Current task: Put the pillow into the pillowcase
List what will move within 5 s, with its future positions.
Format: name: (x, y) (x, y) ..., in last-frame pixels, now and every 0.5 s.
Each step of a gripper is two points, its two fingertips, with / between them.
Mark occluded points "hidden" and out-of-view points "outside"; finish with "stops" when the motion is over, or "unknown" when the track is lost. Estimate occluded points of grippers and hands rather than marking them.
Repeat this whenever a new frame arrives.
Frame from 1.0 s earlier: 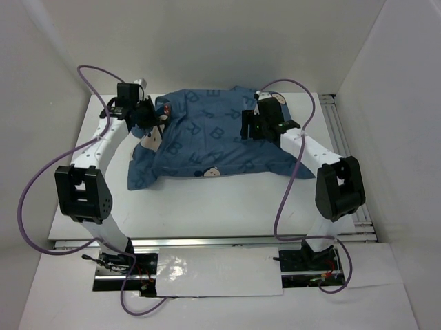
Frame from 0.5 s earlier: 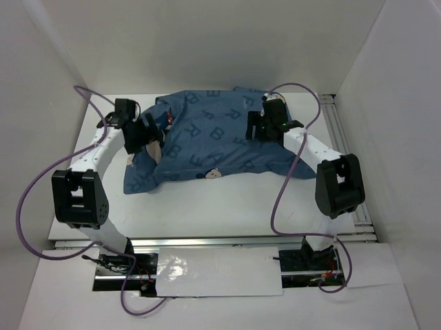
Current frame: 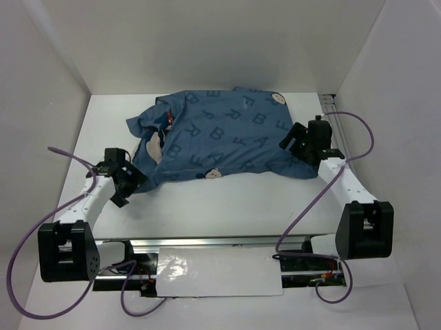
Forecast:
blue cartoon-print pillowcase: (216, 137) (216, 137) (216, 136) (216, 136) (211, 133) (241, 106) (293, 100) (283, 99) (291, 148) (247, 164) (233, 169)
robot's left gripper: (128, 201)/(144, 184) (124, 194)/(134, 179) (132, 177)/(132, 177) (131, 179)/(131, 179) (131, 180)/(131, 180) (132, 170)/(132, 170) (133, 151)/(133, 151) (103, 114)/(103, 114) (13, 84)/(13, 84) (86, 109)/(86, 109) (129, 120)/(129, 120)
robot's right gripper: (281, 143)/(297, 154) (298, 151)/(315, 165) (304, 167)/(319, 184) (300, 158)/(311, 174) (296, 159)/(296, 159) (307, 48)/(307, 48) outside outside outside outside (308, 104)/(308, 104)

